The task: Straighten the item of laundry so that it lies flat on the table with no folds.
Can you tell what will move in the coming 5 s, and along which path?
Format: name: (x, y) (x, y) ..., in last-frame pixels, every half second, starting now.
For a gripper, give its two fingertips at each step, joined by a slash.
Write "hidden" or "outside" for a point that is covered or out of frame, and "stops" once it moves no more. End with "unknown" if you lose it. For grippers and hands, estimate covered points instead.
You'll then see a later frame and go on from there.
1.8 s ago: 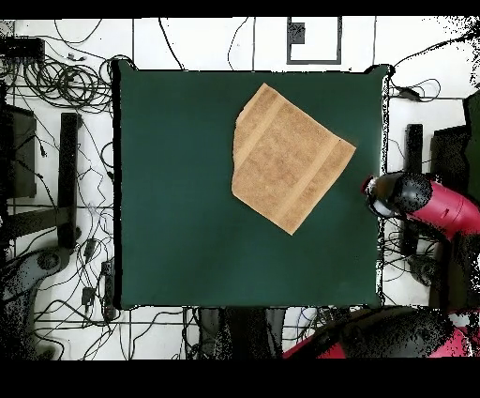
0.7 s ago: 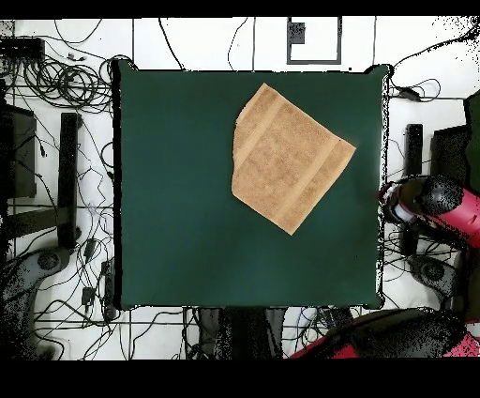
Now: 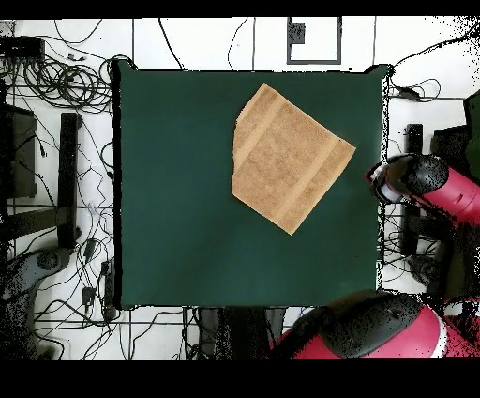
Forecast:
tan towel: (287, 158) (287, 158) (287, 158) (287, 158) (287, 158) (293, 155) stops
gripper: (378, 182)/(378, 182) (372, 159)/(372, 159) (367, 141)/(367, 141) (345, 135)/(345, 135) (332, 134)/(332, 134) (340, 128)/(340, 128) (341, 125)/(341, 125) (341, 125)/(341, 125) (341, 125)/(341, 125) (340, 121)/(343, 127) (337, 117)/(345, 129)

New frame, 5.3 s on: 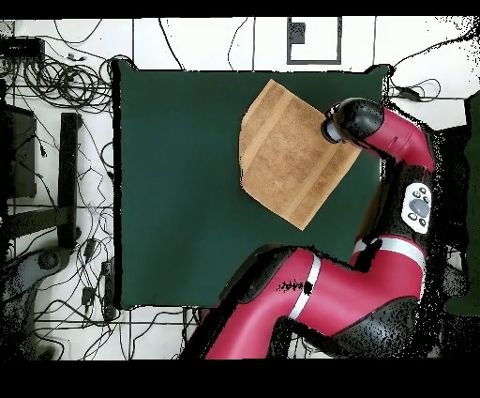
gripper: (337, 118)/(345, 129) (336, 118)/(343, 129) (328, 115)/(335, 127) (327, 111)/(335, 123) (332, 112)/(340, 124) (323, 112)/(330, 124) (308, 110)/(314, 123) (299, 110)/(305, 123) (275, 108)/(280, 122) (251, 106)/(254, 120) (258, 113)/(260, 127)

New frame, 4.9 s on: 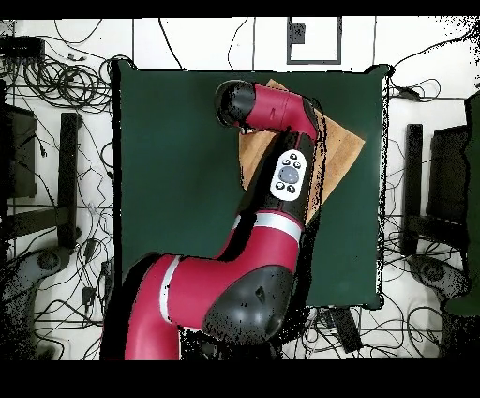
tan towel: (295, 152) (302, 150) (306, 149) (306, 148) (307, 148) (307, 147) (303, 150) (297, 155) stops
gripper: (256, 113)/(258, 127) (269, 103)/(271, 117) (280, 97)/(280, 112) (280, 94)/(281, 108) (284, 98)/(284, 98) (284, 98)/(284, 98) (283, 110)/(283, 110) (266, 124)/(266, 124) (258, 130)/(258, 130) (258, 130)/(258, 130) (262, 128)/(262, 128)

